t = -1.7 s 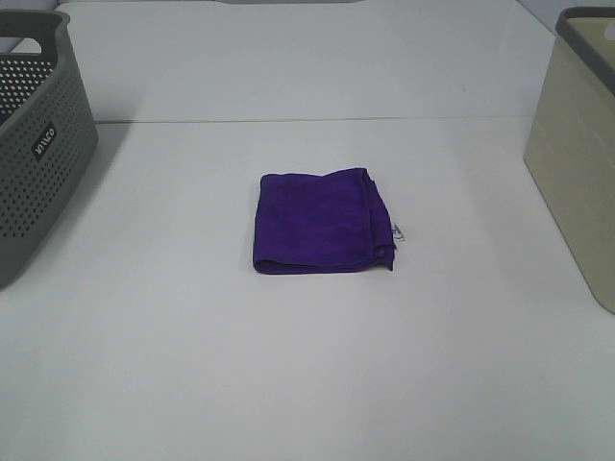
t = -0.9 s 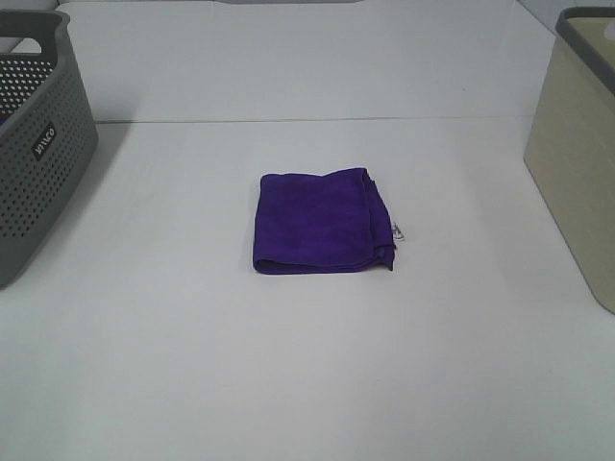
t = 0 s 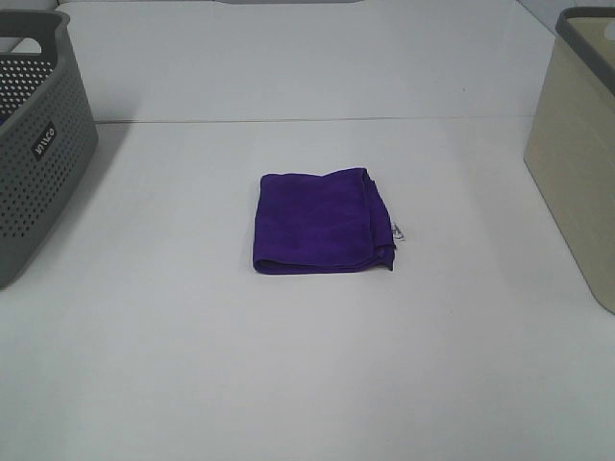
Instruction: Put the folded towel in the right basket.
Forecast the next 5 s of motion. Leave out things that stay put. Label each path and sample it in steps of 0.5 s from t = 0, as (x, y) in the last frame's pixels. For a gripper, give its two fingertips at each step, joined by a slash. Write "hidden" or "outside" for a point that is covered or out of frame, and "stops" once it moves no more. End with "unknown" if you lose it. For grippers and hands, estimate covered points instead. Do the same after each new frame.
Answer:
black robot gripper: outside outside outside outside outside outside outside (389, 111)/(468, 145) (367, 184)/(434, 210) (365, 191)/(430, 214) (357, 195)/(420, 218)

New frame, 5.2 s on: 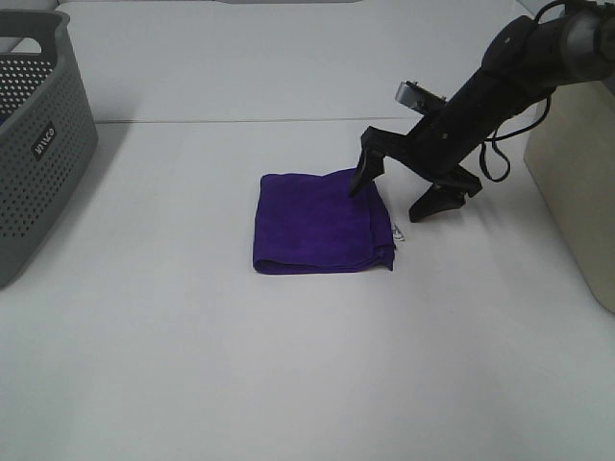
folded purple towel: (322, 222) (261, 224) (225, 223) (219, 230) (277, 196) (411, 73) (600, 40) hidden hidden hidden hidden
black robot gripper: (351, 196)/(413, 220) (278, 212)/(321, 222) (266, 224)/(281, 224) (263, 234)/(277, 233) (288, 146)/(297, 143) (333, 27)/(342, 24) outside outside outside outside outside

